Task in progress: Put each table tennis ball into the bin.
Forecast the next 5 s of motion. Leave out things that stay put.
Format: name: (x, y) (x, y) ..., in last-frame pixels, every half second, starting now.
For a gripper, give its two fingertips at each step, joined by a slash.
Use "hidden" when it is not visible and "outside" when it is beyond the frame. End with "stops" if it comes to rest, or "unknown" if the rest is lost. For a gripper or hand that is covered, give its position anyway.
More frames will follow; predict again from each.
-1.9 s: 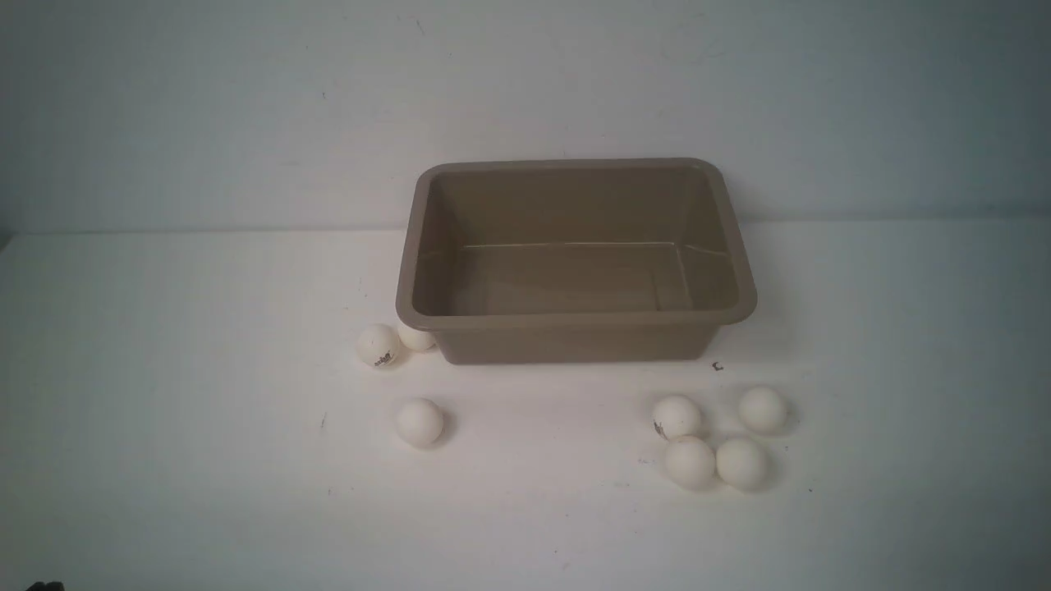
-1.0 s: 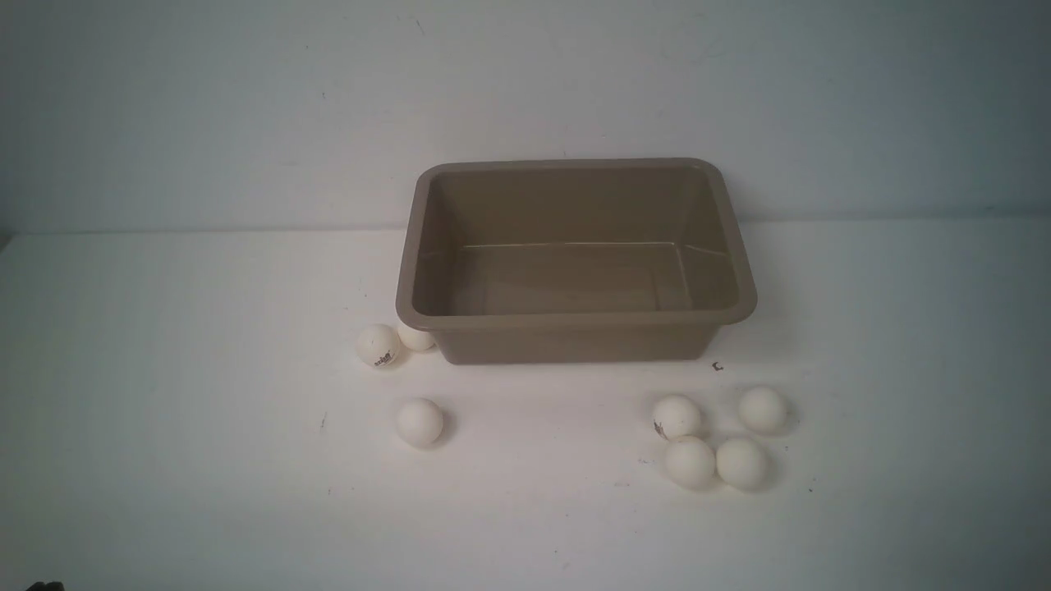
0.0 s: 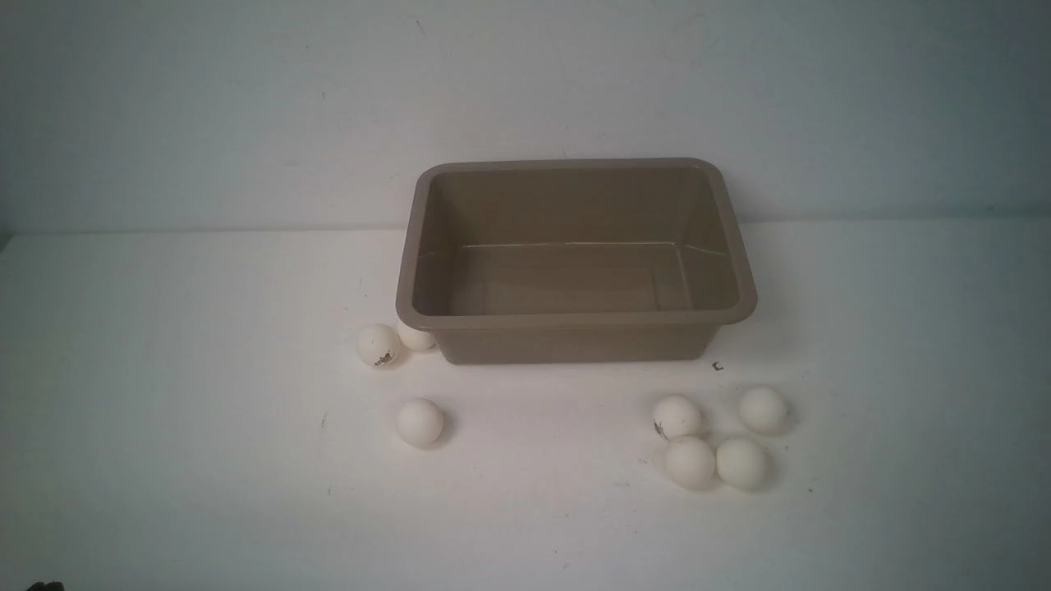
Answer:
robot's left gripper: outside outside (4, 502)/(4, 502) (133, 527)/(133, 527) (147, 525)/(147, 525) (155, 449)/(155, 449) (151, 304)/(151, 304) (129, 334)/(129, 334) (262, 354)/(262, 354) (261, 351)/(272, 352) (261, 350)/(272, 351)
robot's right gripper: outside outside outside outside (1001, 484)/(1001, 484) (948, 272)/(948, 272) (919, 295)/(920, 295) (863, 334)/(863, 333) (799, 363)/(820, 356) (753, 394)/(803, 379) (743, 407)/(793, 393)

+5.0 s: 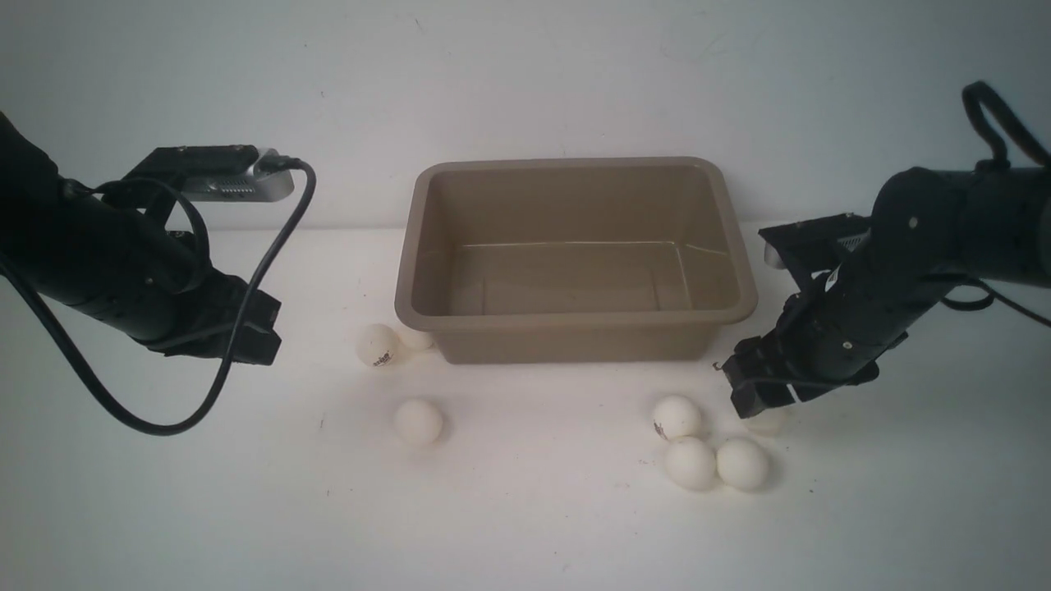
white table tennis ball: (764, 410) (750, 334) (737, 258) (700, 201) (638, 225) (605, 276) (589, 260) stops
white table tennis ball: (419, 422) (419, 422) (419, 422) (419, 422) (419, 422) (419, 422) hidden hidden hidden hidden (534, 283)
robot's left gripper: (261, 350)/(272, 351) (260, 348)/(270, 350) (307, 368)/(322, 370) (393, 408)/(418, 417) (376, 401)/(418, 418) (413, 419)/(461, 440) (409, 437)/(442, 454) (427, 215)/(466, 239) (480, 223)/(514, 245) (474, 226)/(521, 256) (454, 123)/(511, 156)
robot's right gripper: (743, 407)/(793, 393) (740, 419)/(775, 406) (803, 321)/(844, 304) (670, 201)/(707, 186) (620, 201)/(668, 182) (615, 210)/(671, 188) (650, 120)/(704, 100) (723, 239)/(774, 217) (789, 478)/(837, 454) (754, 478)/(798, 455) (739, 478)/(780, 452)

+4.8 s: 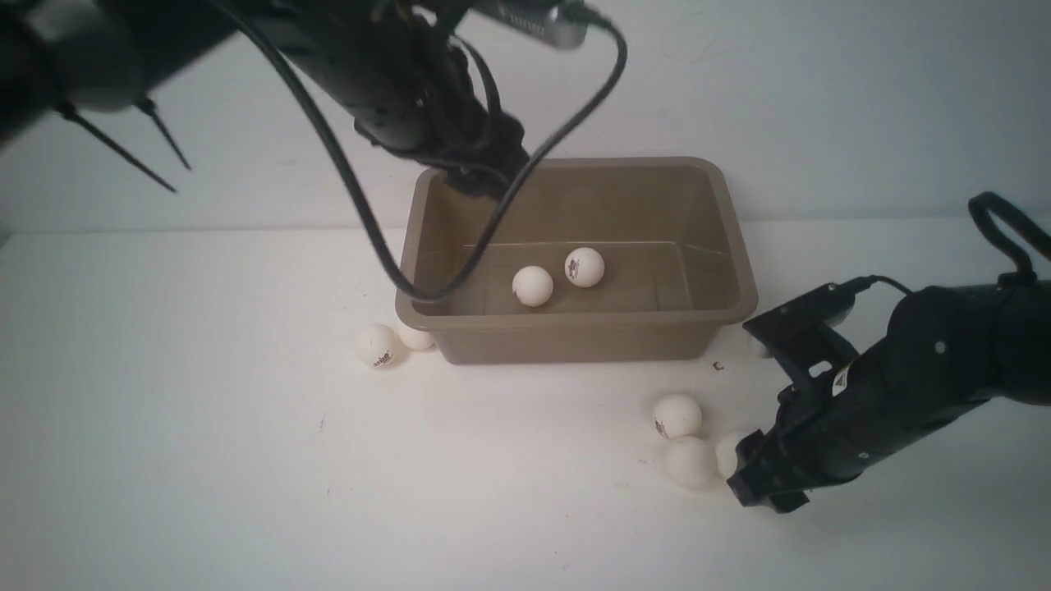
white table tennis ball: (532, 286) (538, 277) (544, 268) (548, 264) (549, 264) (549, 264) (548, 264) (543, 262) (547, 260) stops
white table tennis ball: (739, 458) hidden hidden hidden (749, 391) hidden (629, 302) (610, 288) stops
white table tennis ball: (690, 463) (678, 463) (667, 463) stops
robot's left gripper: (454, 158)/(509, 190) (441, 157)/(497, 192) (444, 158)/(497, 192) (445, 159)/(496, 194) (434, 165)/(484, 202) outside/(279, 38) outside outside outside stops
robot's right gripper: (746, 493)/(786, 467) (726, 465)/(766, 440) (726, 469)/(765, 444) (729, 479)/(762, 458) (709, 285)/(748, 264) (641, 220)/(676, 203) (628, 239)/(674, 219) (631, 248)/(671, 228) (701, 428)/(745, 416) (680, 485)/(723, 467) (651, 451)/(694, 435)

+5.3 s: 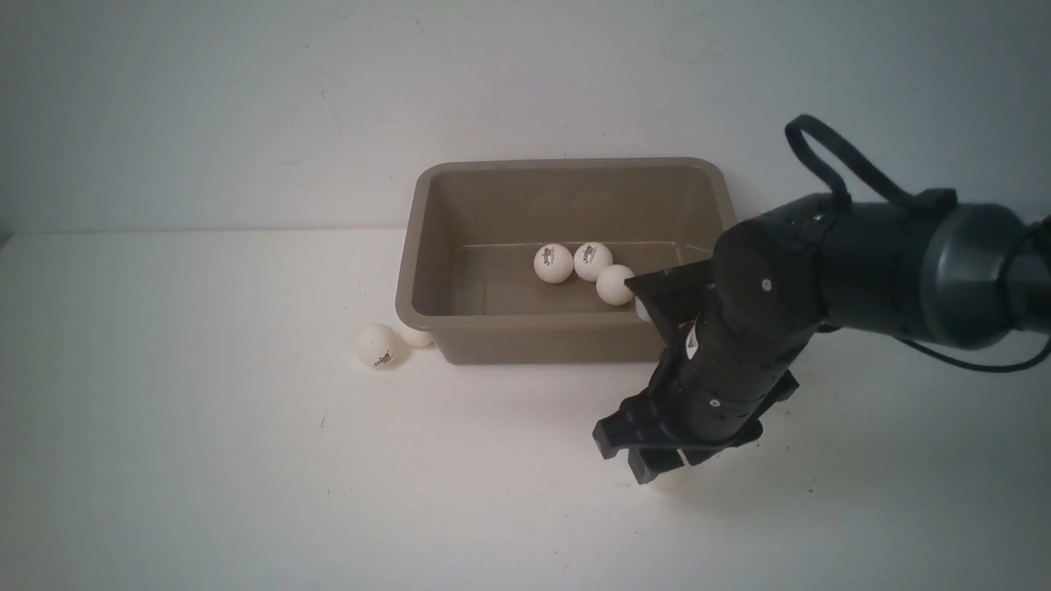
white table tennis ball: (660, 465) (624, 459) (564, 444) (509, 426) (475, 410) (453, 390) hidden (417, 358) stops
robot's left gripper: outside outside outside outside outside/(8, 523) outside/(19, 529) outside/(23, 532) outside/(14, 525) outside/(10, 523) outside/(13, 509) outside/(17, 493)
robot's right gripper: (644, 469)/(687, 453) (649, 477)/(691, 459) (537, 441)/(578, 418) (467, 442)/(515, 415) (451, 428)/(495, 400) (427, 419)/(469, 394) (433, 395)/(443, 389) (379, 361)/(379, 361) (420, 278)/(421, 277) (701, 411)/(705, 408) (658, 398)/(706, 373)

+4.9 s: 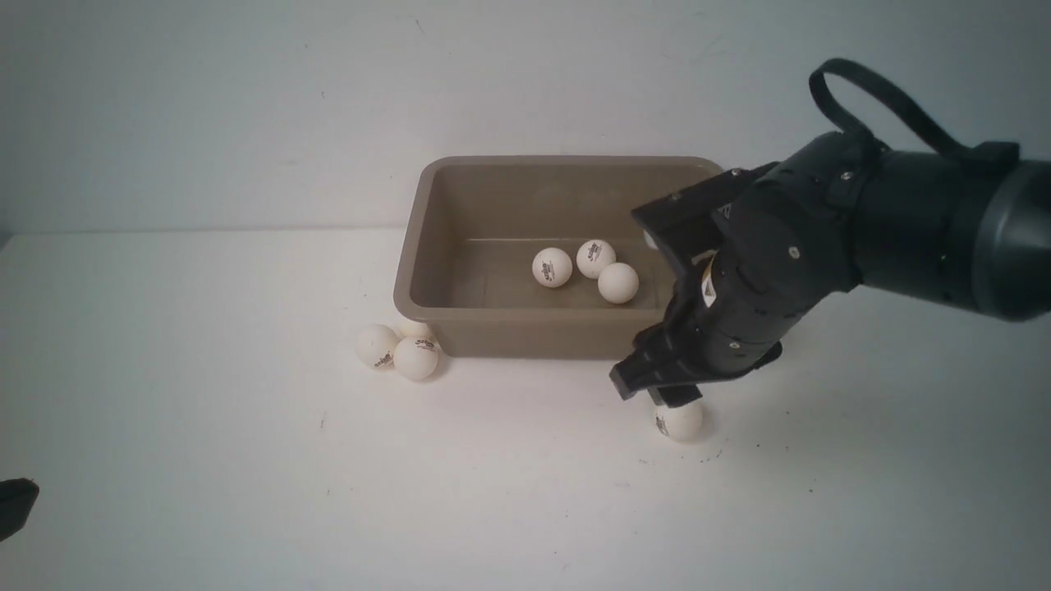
white table tennis ball: (596, 259) (596, 259) (596, 259) (596, 259) (596, 259) (596, 259) (578, 255) (531, 245) (516, 243) (531, 244) (545, 245)
white table tennis ball: (552, 268) (552, 268) (552, 268) (552, 268) (552, 268) (552, 268) (551, 270) (549, 275) (547, 284) (543, 292) (542, 299)
white table tennis ball: (617, 282) (617, 282) (617, 282) (617, 282) (617, 282) (617, 282) (615, 284) (607, 287) (595, 276) (589, 265) (587, 257)
white table tennis ball: (678, 415) (678, 415) (678, 415) hidden (670, 432) hidden (652, 273) (677, 315) hidden hidden hidden
robot's left gripper: outside/(17, 493) outside/(17, 493) outside/(17, 493) outside/(17, 493) outside/(17, 493) outside/(19, 494) (26, 492)/(83, 541) (240, 344)/(284, 371) (272, 288)/(312, 297) (335, 327)/(370, 332) (348, 338)/(382, 344)
robot's right gripper: (659, 388)/(702, 367) (646, 421)/(694, 394) (666, 411)/(714, 387) (650, 420)/(688, 403) (580, 441)/(618, 414) (659, 145)/(702, 124) (616, 214)/(668, 184) outside outside outside outside

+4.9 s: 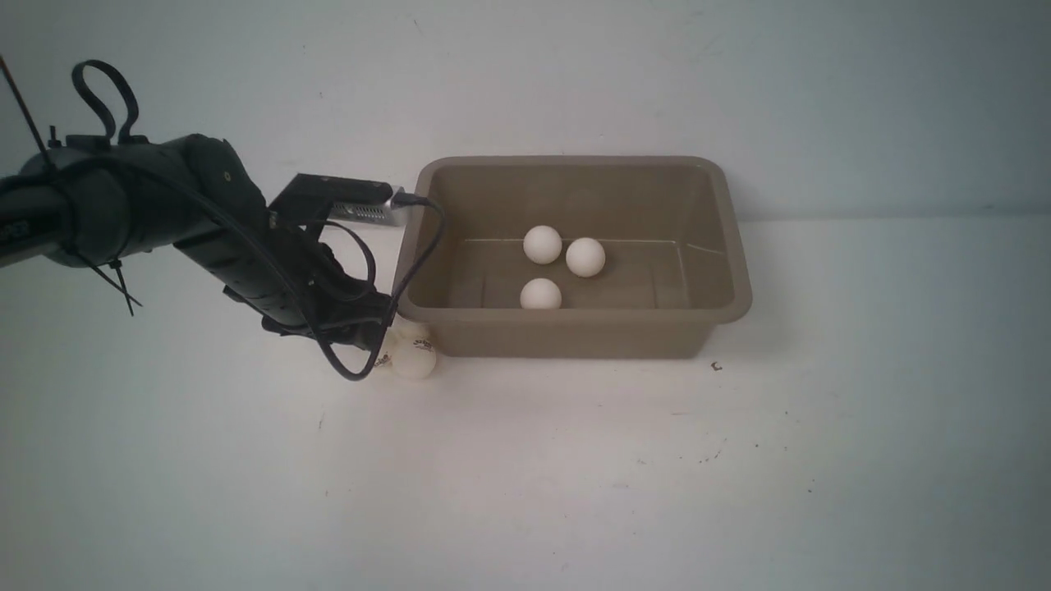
white table tennis ball: (540, 299) (549, 302) (560, 302) (562, 302) stops
white table tennis ball: (585, 256) (594, 259) (608, 264) stops
white table tennis ball: (414, 356) (414, 356) (429, 364) (431, 379) (434, 389) (442, 389) (448, 387) (447, 387) hidden (450, 387) hidden
white table tennis ball: (378, 346) (374, 346) (376, 338) (335, 307) (442, 199) (491, 295) hidden (537, 318) stops
white table tennis ball: (417, 330) (417, 330) (420, 337) hidden (430, 309) (425, 314) (427, 310) hidden hidden hidden hidden
robot's left gripper: (343, 333)/(377, 339) (362, 327)/(401, 334) (371, 327)/(404, 333) (354, 336)/(386, 342) (418, 179)/(454, 195) (477, 233)/(521, 258) (422, 213)/(472, 239) (387, 344)/(443, 367) (409, 391)/(464, 412) (427, 367)/(481, 385) (433, 391)/(477, 405)

